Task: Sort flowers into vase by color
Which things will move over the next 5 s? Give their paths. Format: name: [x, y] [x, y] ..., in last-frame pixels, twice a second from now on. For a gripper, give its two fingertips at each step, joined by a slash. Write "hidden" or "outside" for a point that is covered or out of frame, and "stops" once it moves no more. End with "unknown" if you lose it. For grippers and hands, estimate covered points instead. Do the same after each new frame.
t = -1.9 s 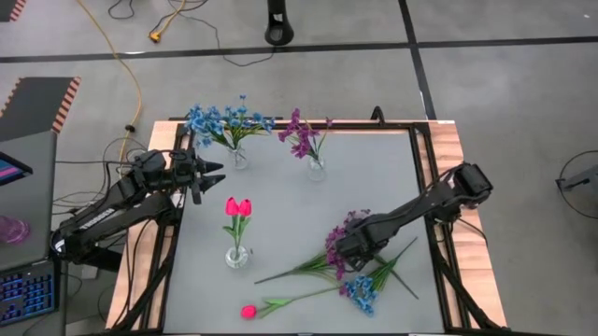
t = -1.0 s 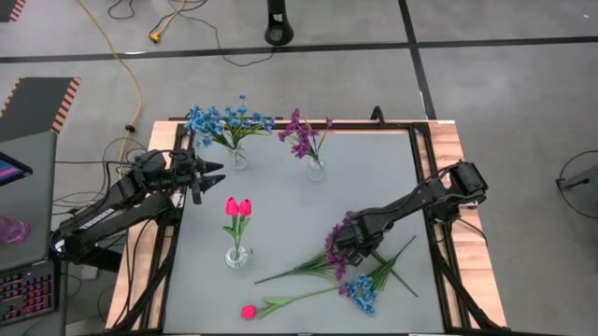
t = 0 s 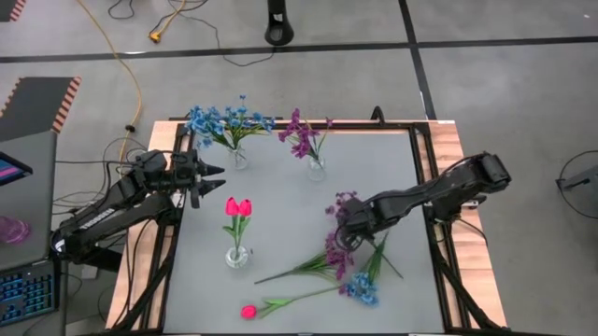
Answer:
purple flower sprig: [361, 227] [355, 189] [350, 152] [339, 128] [336, 121] [333, 128] [326, 133] [323, 138] [320, 143] [318, 146] [321, 148]
robot's right gripper: [359, 230]/[360, 229] [354, 198]/[355, 197] [344, 161]/[346, 160] [330, 135]/[330, 134] [325, 130]/[325, 129] [325, 134]/[326, 133] [321, 140]/[322, 138] [320, 142]/[322, 139] [322, 154]/[330, 142] [337, 161]/[345, 147] [352, 164]/[359, 149]

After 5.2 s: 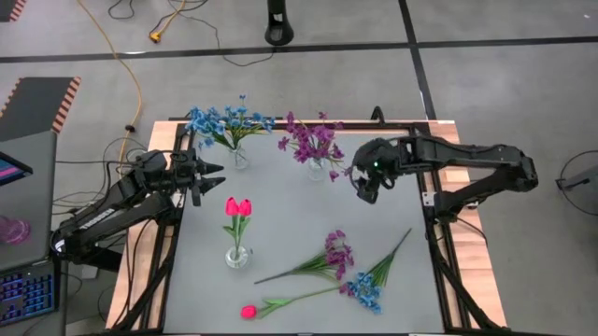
purple flower sprig: [320, 263] [320, 263] [320, 263] [320, 263] [320, 263] [320, 263] [320, 263] [320, 262] [320, 256] [318, 247] [314, 232]
robot's right gripper: [354, 182]/[360, 167] [350, 212]/[354, 196] [335, 244]/[336, 226] [316, 264]/[316, 247] [311, 270]/[311, 254] [311, 272]/[311, 256] [312, 273]/[312, 257] [313, 270]/[313, 259] [313, 261]/[313, 258] [311, 252]/[311, 250] [308, 234]/[308, 231]

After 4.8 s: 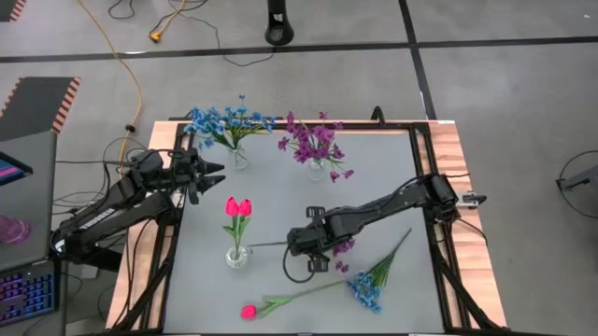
purple flower sprig: [316, 240] [311, 221] [311, 215] [311, 213] [310, 211] stops
robot's left gripper: [224, 168]/[225, 177] [231, 180]/[230, 189] [248, 189]/[246, 197] [253, 193]/[251, 202] [263, 199]/[261, 207] [267, 211]/[265, 219] [267, 214]/[265, 222] [267, 216]/[267, 217] stops
robot's right gripper: [309, 243]/[309, 241] [302, 224]/[303, 221] [300, 217]/[300, 215] [306, 217]/[306, 215] [298, 214]/[298, 212] [296, 212]/[295, 210] [293, 211]/[293, 208] [293, 211]/[293, 208] [293, 211]/[293, 208] [294, 219]/[291, 208] [296, 226]/[294, 213]

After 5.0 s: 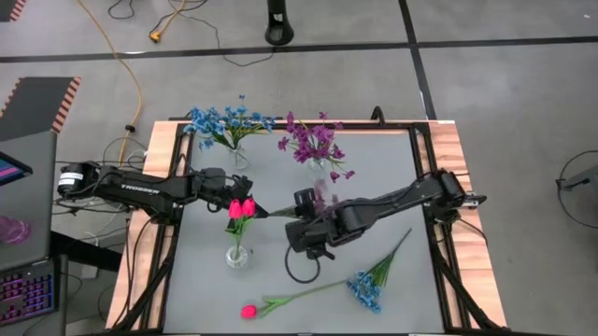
purple flower sprig: [308, 208] [309, 204] [311, 198] [312, 190] [313, 183] [313, 178] [313, 173] [313, 171] [314, 172] [314, 175] [314, 177]
robot's left gripper: [267, 215]/[267, 216] [269, 212]/[269, 213] [270, 207]/[270, 207] [270, 203]/[270, 203] [272, 191]/[272, 191] [274, 183]/[274, 184] [273, 183]/[273, 183] [274, 184]/[273, 184] [274, 184]/[273, 185] [274, 189]/[274, 189] [275, 191]/[275, 191]
robot's right gripper: [296, 226]/[294, 213] [318, 215]/[318, 201] [341, 208]/[344, 194] [362, 198]/[366, 186] [350, 199]/[352, 188] [333, 187]/[335, 175] [311, 188]/[313, 176] [287, 185]/[290, 173] stops

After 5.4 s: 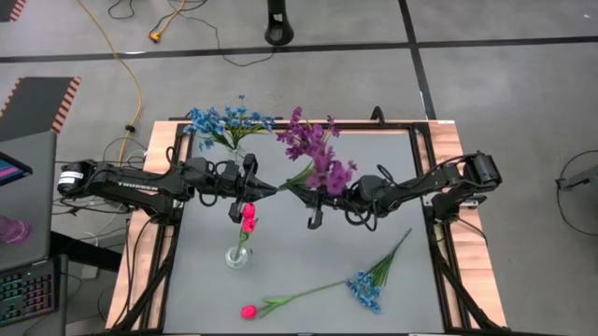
purple flower sprig: [314, 178] [320, 182] [356, 168] [398, 143] [396, 136] [384, 134] [372, 132] [366, 132] [360, 132] [355, 132] [354, 133]
robot's right gripper: [286, 183]/[287, 179] [291, 185]/[291, 183] [319, 174]/[320, 173] [365, 145]/[365, 144] [378, 135]/[379, 133] [369, 133]/[370, 132] [349, 137]/[350, 136] [343, 141]/[344, 140] [342, 137]/[343, 136] [337, 137]/[338, 136] [336, 140]/[337, 139]

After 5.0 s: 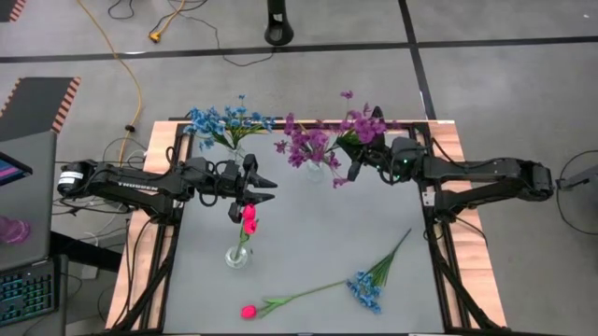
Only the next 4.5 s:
purple flower sprig: [354, 133] [347, 136] [341, 140] [337, 144] [338, 144] [339, 146] [349, 151] stops
purple flower sprig: [301, 144] [301, 143] [303, 142] [304, 143] [304, 143] [304, 143] [311, 143] [316, 143] stops
robot's right gripper: [336, 140]/[337, 139] [333, 143]/[334, 142] [325, 150]/[326, 149] [325, 151]/[326, 149] [323, 154]/[328, 146] [334, 161]/[340, 151] [353, 172]/[358, 161] [358, 184]/[363, 172] [362, 171]/[368, 159] [357, 176]/[362, 164]

